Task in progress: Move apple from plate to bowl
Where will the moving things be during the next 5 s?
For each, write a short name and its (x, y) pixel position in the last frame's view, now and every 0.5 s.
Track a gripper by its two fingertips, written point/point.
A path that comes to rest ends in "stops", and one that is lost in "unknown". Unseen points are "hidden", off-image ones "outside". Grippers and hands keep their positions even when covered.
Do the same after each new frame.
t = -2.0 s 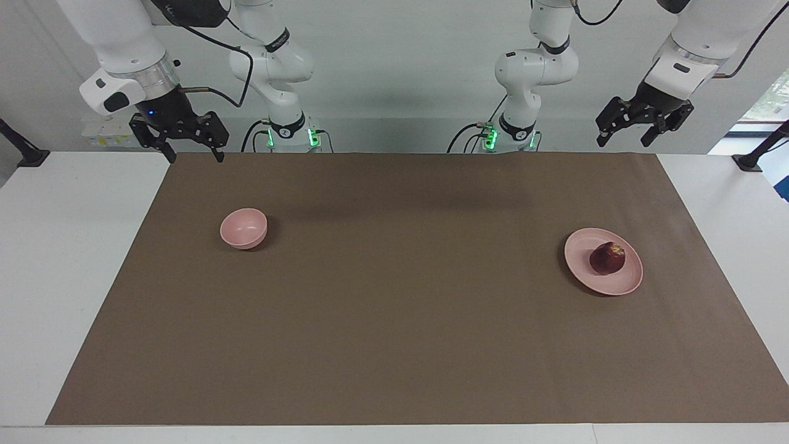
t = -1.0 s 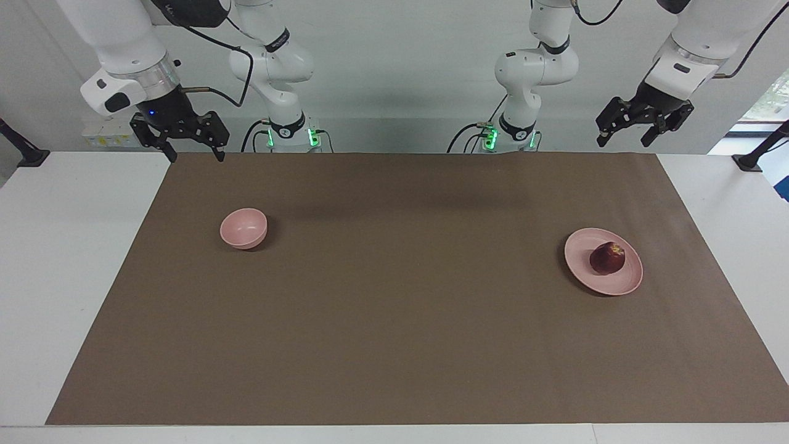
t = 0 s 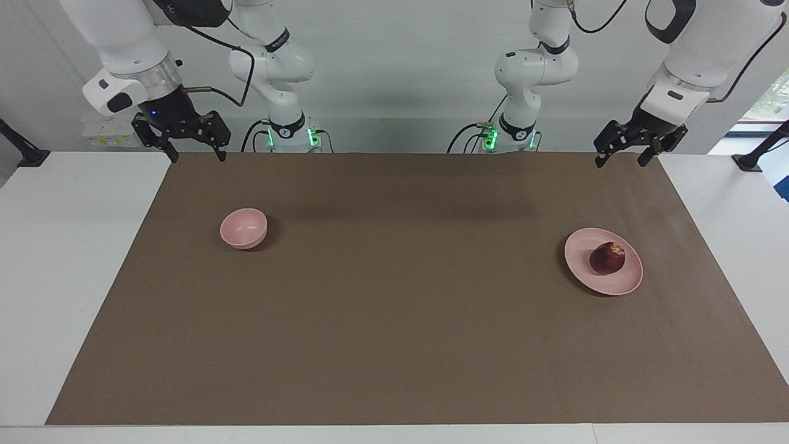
dark red apple: (608, 258) (608, 258) (608, 258) (608, 258) (607, 258) (607, 258) (608, 259) (606, 255) (590, 238) (550, 219) (520, 201)
robot's left gripper: (600, 165)/(640, 164) (620, 206)/(657, 204) (619, 242)/(654, 240) (599, 264)/(631, 261) (590, 263)/(621, 261) (590, 263)/(619, 261) (592, 263)/(617, 262) (599, 262)/(624, 263) (579, 239)/(599, 243) (533, 216)/(545, 226) (509, 193)/(515, 208)
robot's right gripper: (177, 159)/(222, 158) (178, 158)/(222, 157) (178, 158)/(223, 157) (179, 157)/(224, 156) (180, 156)/(224, 155) (181, 155)/(225, 154) (189, 152)/(231, 151) (219, 148)/(255, 149) (250, 144)/(279, 149) (280, 141)/(305, 148) (310, 140)/(330, 154)

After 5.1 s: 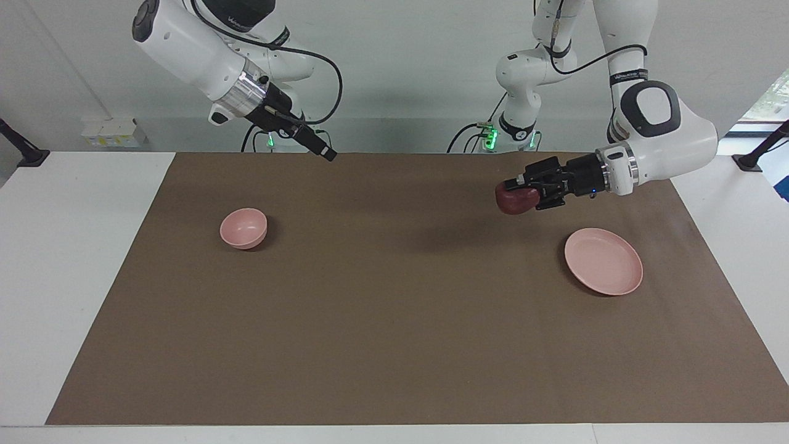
dark red apple: (515, 197) (461, 184) (423, 177) (412, 174) (411, 175) (407, 173) (408, 172) (407, 171) (396, 170) (371, 167) (327, 171)
robot's left gripper: (504, 187)/(510, 203) (452, 170)/(459, 190) (409, 166)/(419, 186) (398, 162)/(409, 182) (398, 163)/(409, 183) (394, 161)/(405, 181) (393, 161)/(404, 181) (392, 162)/(403, 181) (397, 154)/(412, 179) (423, 167)/(443, 188) (485, 196)/(514, 207)
robot's right gripper: (316, 141)/(334, 157) (351, 150)/(366, 171) (381, 157)/(392, 181) (388, 166)/(398, 193) (393, 167)/(405, 195) (381, 163)/(394, 192) (400, 161)/(412, 187) (401, 164)/(411, 186) (397, 166)/(406, 188) (364, 162)/(379, 179) (315, 171)/(340, 182)

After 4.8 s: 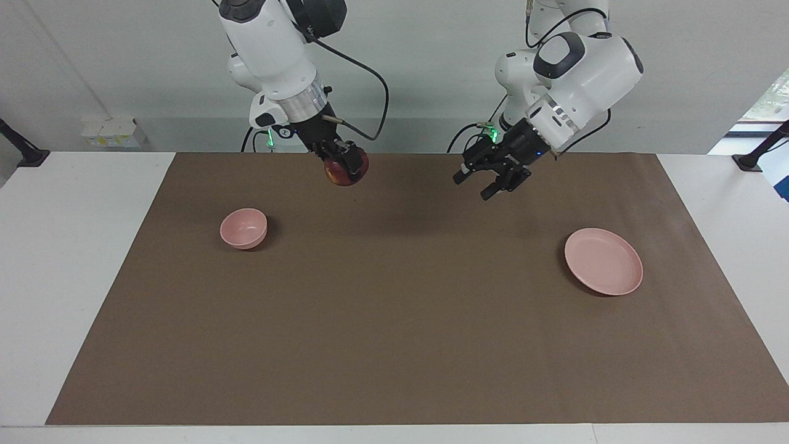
dark red apple: (346, 166) (300, 177) (261, 191) (244, 211) (244, 226) stops
robot's left gripper: (456, 182)/(481, 197) (530, 210)/(565, 214) (565, 202)/(605, 202) (597, 171)/(639, 169) (637, 147)/(678, 143) (626, 144)/(668, 142) (619, 143)/(661, 142) stops
robot's right gripper: (334, 166)/(357, 178) (296, 175)/(324, 184) (242, 188)/(270, 194) (233, 211)/(258, 217) (234, 221)/(257, 227) (226, 225)/(256, 232) (194, 214)/(230, 218) (173, 175)/(214, 179) (177, 148)/(221, 150) (174, 147)/(219, 150) (164, 149)/(208, 153)

